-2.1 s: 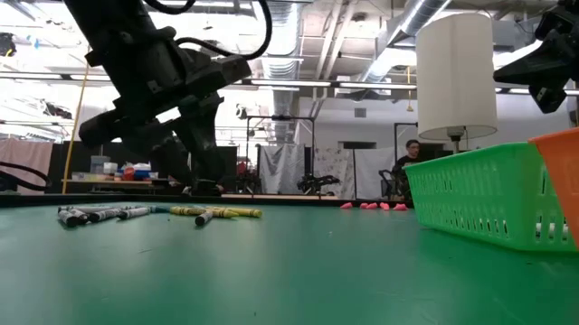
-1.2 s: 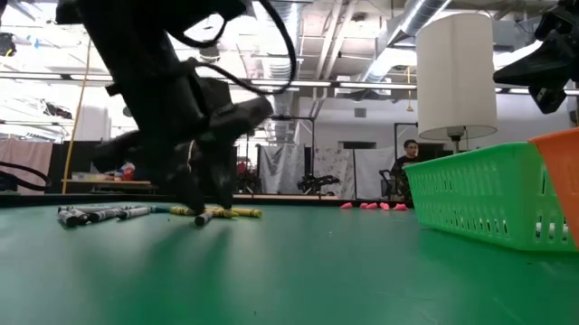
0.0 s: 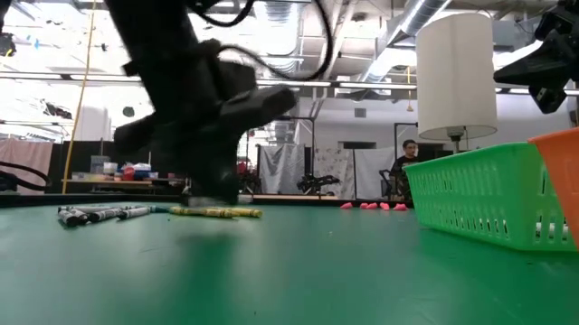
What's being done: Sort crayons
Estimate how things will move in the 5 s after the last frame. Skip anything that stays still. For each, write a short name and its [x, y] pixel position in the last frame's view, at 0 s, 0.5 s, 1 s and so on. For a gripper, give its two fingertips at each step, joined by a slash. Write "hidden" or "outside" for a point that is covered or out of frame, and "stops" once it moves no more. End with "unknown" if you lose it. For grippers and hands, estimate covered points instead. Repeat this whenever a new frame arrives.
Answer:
black crayon: [215, 200] [348, 110] [413, 62] [458, 51] [497, 104] [507, 225] stops
robot's left gripper: [234, 205]/[236, 205] [364, 107]/[365, 107] [427, 54]/[428, 53] [487, 22]/[488, 21] [506, 64]/[509, 62] [494, 73]/[527, 47] [381, 11]/outside [221, 31]/[227, 24] [130, 153]/[141, 152] [89, 185]/[98, 189] [85, 193]/[93, 197]

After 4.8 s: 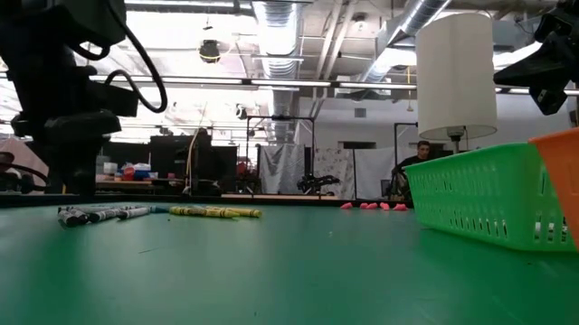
black crayon: [92, 210] [92, 210] [92, 210] [115, 196] [156, 170] [260, 99] [340, 58] [404, 60] hidden hidden hidden
robot's left gripper: [81, 193]/[90, 197] [88, 192]/[95, 196] [68, 218]/[73, 225] [78, 217]/[78, 218] [134, 178]/[134, 179] [268, 91]/[269, 90] [333, 66]/[334, 65] [422, 67]/[424, 65] [514, 82]/[517, 80] [507, 100]/[534, 85] [424, 64]/[442, 47]

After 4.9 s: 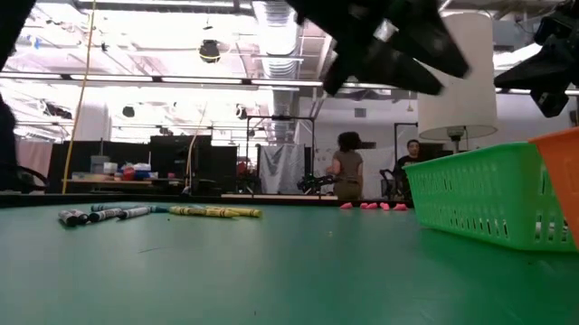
black crayon: [135, 213] [135, 213] [135, 213] [135, 213] [135, 213] [135, 213] [137, 213] [136, 213] [212, 162] [319, 87] [405, 58]
black crayon: [106, 215] [106, 215] [106, 215] [106, 215] [106, 215] [106, 215] [106, 215] [63, 216] [51, 216] [57, 216] [49, 216]
black crayon: [79, 217] [79, 217] [79, 217] [79, 217] [79, 217] [79, 217] [79, 217] [51, 218] [28, 218] [16, 218] [19, 218]
black crayon: [67, 218] [67, 218] [67, 218] [67, 218] [67, 218] [67, 218] [67, 218] [26, 220] hidden hidden hidden
robot's left gripper: [446, 84]/[469, 69] [319, 13]/[328, 2] [212, 85]/[217, 81] [149, 152]/[153, 149] [142, 185]/[155, 183] [136, 200]/[149, 201] [133, 216]/[146, 218] [141, 216]/[142, 216] [192, 181]/[193, 181] [328, 83]/[328, 83] [404, 52]/[404, 51]

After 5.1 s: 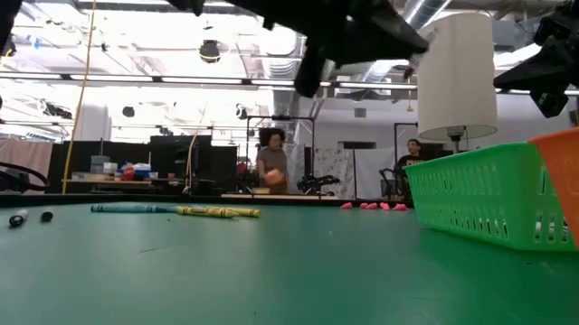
black crayon: [422, 52] [519, 61] hidden hidden hidden hidden hidden hidden hidden hidden hidden
black crayon: [47, 216] [44, 216] [44, 216] [44, 216] [44, 216] [44, 216] [49, 215] [52, 215] [53, 215] [78, 207] [131, 198]
robot's left gripper: [425, 47]/[425, 47] [526, 54]/[527, 53] [508, 109]/[531, 95] [480, 90]/[512, 65] [256, 118]/[262, 112] [114, 118]/[101, 120] [72, 160]/[56, 162] [57, 210]/[40, 217] [62, 212]/[59, 213] [94, 207]/[94, 207] [156, 158]/[156, 158]

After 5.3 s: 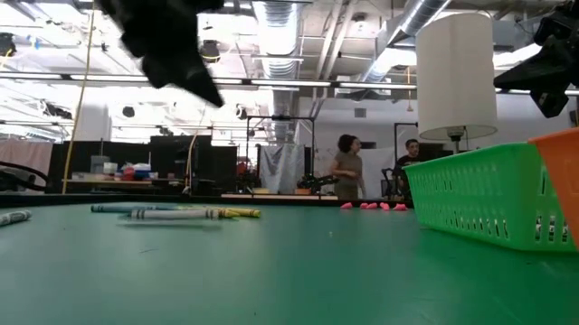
black crayon: [169, 214] [164, 220] [167, 220] [169, 219] [169, 219] [200, 197] [282, 133] [361, 51] hidden hidden [543, 183]
robot's left gripper: [225, 104]/[225, 104] [219, 104]/[218, 101] [201, 137]/[193, 131] [184, 216]/[171, 224] [171, 232]/[166, 234] [193, 222]/[193, 222] [302, 129]/[302, 129] [379, 28]/[379, 28] [413, 1]/[414, 0] [509, 56]/[509, 56] [523, 74]/[540, 62]

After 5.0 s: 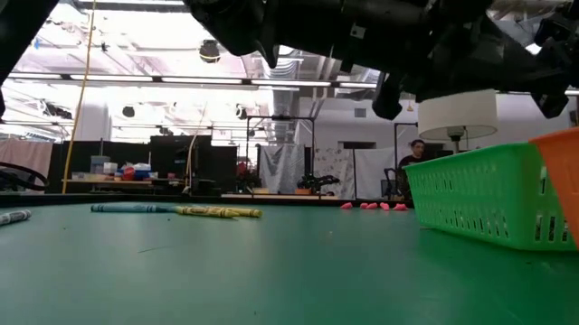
black crayon: [543, 183] [539, 203] [535, 223] stops
robot's left gripper: [523, 74]/[540, 62] [494, 80]/[523, 59] [359, 39]/[367, 26] [252, 100]/[253, 99] [223, 118]/[228, 114] [236, 108]/[243, 103] [243, 122]/[250, 119] [238, 99]/[244, 92] [191, 134]/[195, 131] [116, 167]/[114, 160] [92, 158]/[88, 147]

